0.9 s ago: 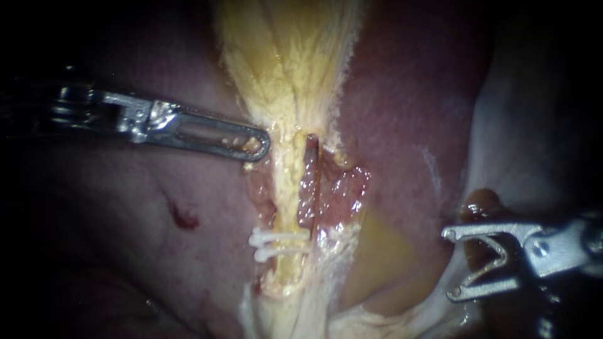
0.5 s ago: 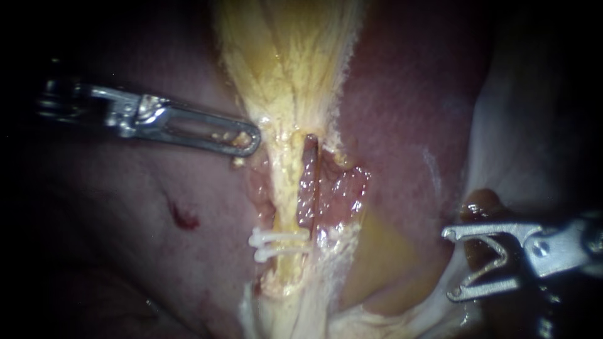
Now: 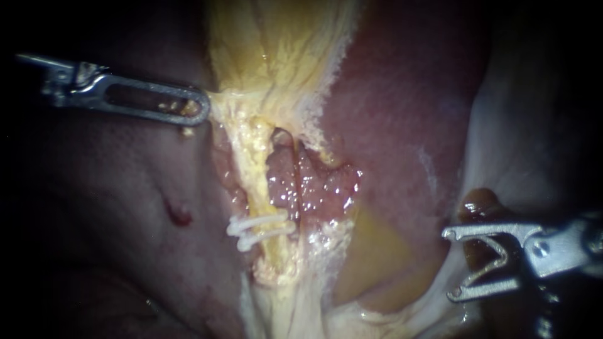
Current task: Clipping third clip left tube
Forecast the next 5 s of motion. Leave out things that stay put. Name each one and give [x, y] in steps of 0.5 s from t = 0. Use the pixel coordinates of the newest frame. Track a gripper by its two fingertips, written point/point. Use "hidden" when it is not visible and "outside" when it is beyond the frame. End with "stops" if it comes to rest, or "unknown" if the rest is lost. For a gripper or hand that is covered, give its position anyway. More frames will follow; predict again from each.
white surgical clip: [484, 260] [470, 258] [404, 242] [351, 218] [316, 209] [306, 202] [296, 203] [276, 207] [255, 209] [247, 208] [248, 205]
right gripper: [444, 233]/[448, 296] [430, 231]/[434, 294] [367, 216]/[369, 279] [317, 194]/[316, 254] [285, 188]/[280, 243] [272, 181]/[275, 234] [262, 183]/[266, 236] [242, 188]/[243, 243] [218, 195]/[223, 247] [209, 195]/[216, 245] [209, 189]/[217, 240]

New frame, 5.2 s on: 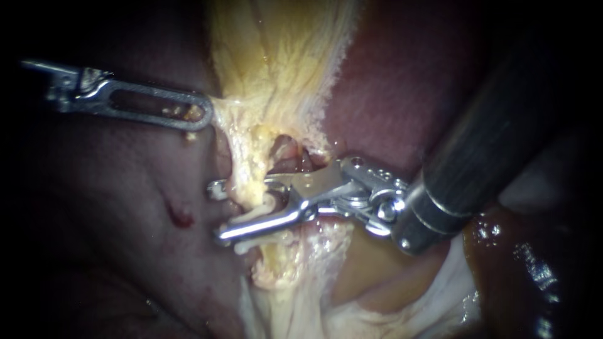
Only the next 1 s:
right gripper: [209, 187]/[218, 237] [213, 185]/[224, 234] [217, 194]/[222, 219]

